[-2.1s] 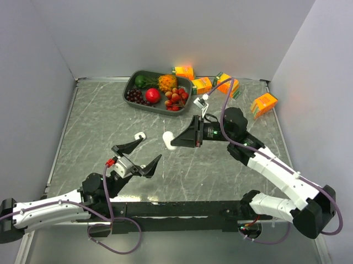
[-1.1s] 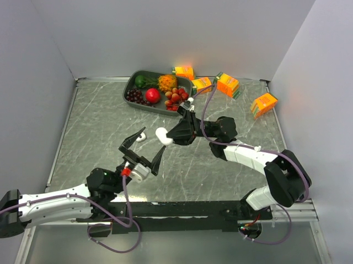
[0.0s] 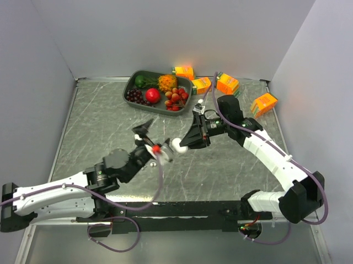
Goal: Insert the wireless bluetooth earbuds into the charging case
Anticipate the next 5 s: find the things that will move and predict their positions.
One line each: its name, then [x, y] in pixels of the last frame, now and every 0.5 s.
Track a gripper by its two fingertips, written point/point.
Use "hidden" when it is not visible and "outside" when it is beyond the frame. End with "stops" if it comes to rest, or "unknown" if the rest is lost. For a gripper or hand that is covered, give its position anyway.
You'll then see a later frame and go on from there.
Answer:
white oval charging case: [179, 146] [181, 151] [179, 151] [176, 151] [175, 151] [174, 151] [173, 149] [172, 151] [171, 144] [173, 139] [179, 145]
robot's left gripper: [154, 120]/[169, 138] [155, 139]/[167, 158] [168, 146]/[174, 158] [174, 145]/[179, 159] [174, 147]/[178, 157] [173, 147]/[176, 153] [171, 145]/[174, 151] [170, 148]/[173, 153] [167, 142]/[170, 147] [179, 147]/[180, 151] [184, 152]/[184, 156]
robot's right gripper: [180, 145]/[181, 147] [182, 150]/[184, 153] [178, 150]/[180, 153] [174, 150]/[176, 153] [173, 150]/[175, 154] [173, 150]/[175, 153] [171, 144]/[175, 151] [172, 141]/[177, 147] [191, 133]/[204, 132] [192, 139]/[204, 132] [189, 145]/[197, 136]

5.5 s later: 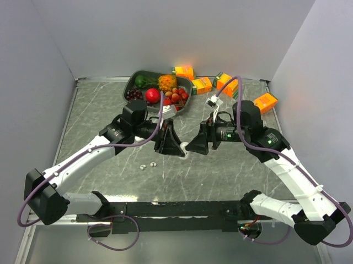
white oval charging case: [184, 150] [187, 152] [175, 145] [167, 136] [174, 143] [174, 149] [175, 151] [176, 151] [178, 151] stops
robot's left gripper: [185, 152]/[184, 155] [186, 154]/[187, 155] [174, 146]/[176, 147] [165, 133]/[166, 134] [174, 147]/[175, 148] [175, 151]/[175, 152] [176, 153]/[176, 154] [176, 152]/[176, 155] [170, 141]/[174, 146] [170, 136]/[176, 144] [171, 137]/[177, 145]
robot's right gripper: [186, 147]/[193, 139] [200, 141]/[217, 129] [203, 137]/[222, 127] [177, 150]/[188, 130] [173, 158]/[182, 136] [172, 158]/[179, 137] [171, 159]/[177, 140] [172, 158]/[177, 140] [175, 158]/[181, 141] [175, 161]/[181, 143] [173, 161]/[179, 144]

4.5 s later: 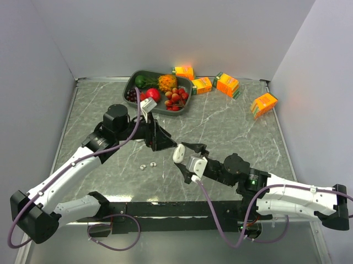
white oval charging case: [179, 153] [178, 153] [178, 153] [179, 152] [179, 152] [179, 152] [178, 152] [177, 150] [169, 140] [142, 139] [149, 150]
robot's left gripper: [170, 136]/[176, 144] [171, 137]/[177, 145] [175, 146]/[178, 151] [176, 146]/[179, 154] [178, 150]/[179, 152] [178, 147]/[180, 154] [179, 152]/[180, 152] [178, 149]/[179, 150] [168, 138]/[171, 138] [144, 142]/[147, 141] [147, 147]/[150, 146]
robot's right gripper: [174, 161]/[181, 143] [173, 161]/[179, 144] [174, 161]/[180, 143] [174, 160]/[180, 143] [174, 160]/[180, 143] [174, 160]/[180, 143] [174, 160]/[180, 143] [173, 161]/[182, 140] [171, 149]/[185, 129] [181, 141]/[201, 130] [195, 142]/[216, 135]

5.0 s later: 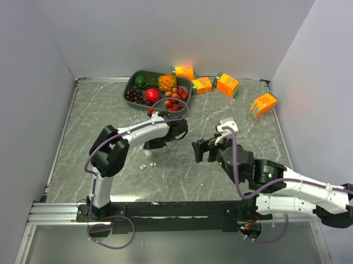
white oval charging case: [148, 150] [156, 150] [159, 150] [159, 150] [159, 150] [159, 150] [161, 149] [164, 148] [164, 148] hidden hidden
robot's left gripper: [145, 148]/[148, 148] [151, 150]/[156, 150] [152, 148]/[169, 147] [141, 139]/[161, 138] [141, 141]/[158, 142] [150, 149]/[150, 149] [151, 154]/[151, 154] [163, 153]/[163, 153] [147, 144]/[165, 143] [154, 148]/[172, 149] [153, 149]/[170, 152]
robot's right gripper: [193, 142]/[214, 134] [199, 143]/[220, 135] [200, 143]/[221, 136] [198, 147]/[218, 139] [192, 149]/[211, 139] [196, 148]/[215, 139] [196, 149]/[215, 140] stops

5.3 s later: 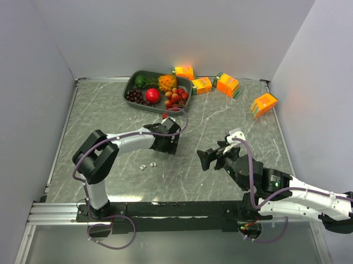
white oval charging case: hidden hidden hidden hidden [169, 156] [185, 202] [185, 206] [185, 206] [185, 206] [185, 205] [181, 192]
robot's left gripper: [154, 148]/[171, 152] [157, 149]/[171, 153] [156, 149]/[168, 152] [151, 142]/[162, 145] [158, 150]/[160, 153] [159, 150]/[159, 150] [147, 140]/[162, 146] [130, 140]/[146, 140] [123, 143]/[138, 142] stops
robot's right gripper: [197, 150]/[217, 142] [198, 150]/[217, 142] [198, 149]/[218, 140] [188, 139]/[207, 131] [169, 146]/[186, 136] [168, 141]/[185, 133] [185, 167]/[201, 161] [175, 201]/[190, 190] [178, 208]/[189, 198] [181, 206]/[188, 200] [177, 187]/[184, 183]

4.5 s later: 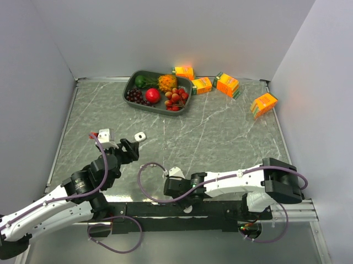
white oval charging case: [185, 206] [182, 193] [176, 168] [175, 157] [178, 159] stops
robot's left gripper: [123, 144]/[138, 142] [121, 143]/[136, 141] [115, 146]/[130, 141] [115, 148]/[131, 141] [116, 148]/[134, 141] [146, 155]/[147, 154] [170, 166]/[170, 166] [173, 165]/[173, 165] [174, 164]/[174, 164] [172, 168]/[172, 168] [169, 158]/[169, 158]
robot's right gripper: [181, 206]/[188, 200] [177, 190]/[184, 187] [165, 141]/[173, 143] [174, 155]/[181, 158] [176, 157]/[188, 162] [190, 147]/[191, 147] [183, 142]/[183, 142] [182, 148]/[182, 148] [182, 146]/[182, 146] [184, 147]/[184, 147] [190, 160]/[190, 160]

